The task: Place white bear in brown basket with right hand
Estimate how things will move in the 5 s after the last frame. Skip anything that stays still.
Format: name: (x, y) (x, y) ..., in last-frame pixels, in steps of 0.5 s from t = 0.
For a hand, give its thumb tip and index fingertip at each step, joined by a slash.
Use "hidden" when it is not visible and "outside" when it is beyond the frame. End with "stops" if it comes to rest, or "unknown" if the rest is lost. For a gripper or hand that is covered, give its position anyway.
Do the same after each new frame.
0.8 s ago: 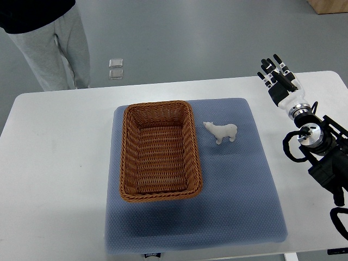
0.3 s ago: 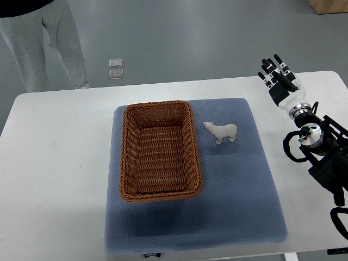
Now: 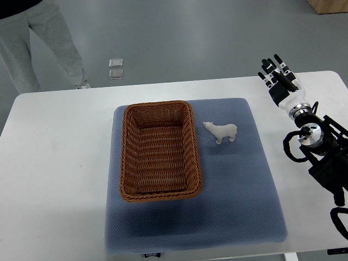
black and white robot hand: (264, 61)/(275, 55) (264, 59)/(276, 54) (264, 56)/(275, 51) (266, 54)/(274, 41) (262, 56)/(267, 34) (236, 80)/(236, 45) (237, 124)/(216, 92) (232, 139)/(209, 110) (228, 143)/(207, 118) (226, 141)/(209, 121) (225, 137)/(213, 120)

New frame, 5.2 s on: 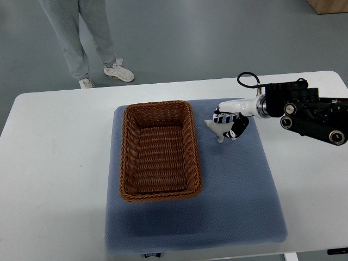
white toy bear: (222, 130) (211, 111) (176, 100) (156, 132) (162, 136) stops
black and white robot hand: (225, 135)/(214, 119) (214, 115)/(203, 99) (181, 105)/(168, 88) (162, 137)/(148, 122) (168, 141)/(153, 127) (173, 136)/(153, 118) (176, 111)/(153, 82) (189, 63)/(183, 32) (230, 13)/(246, 0) (258, 31)/(272, 25) (254, 47)/(265, 44)

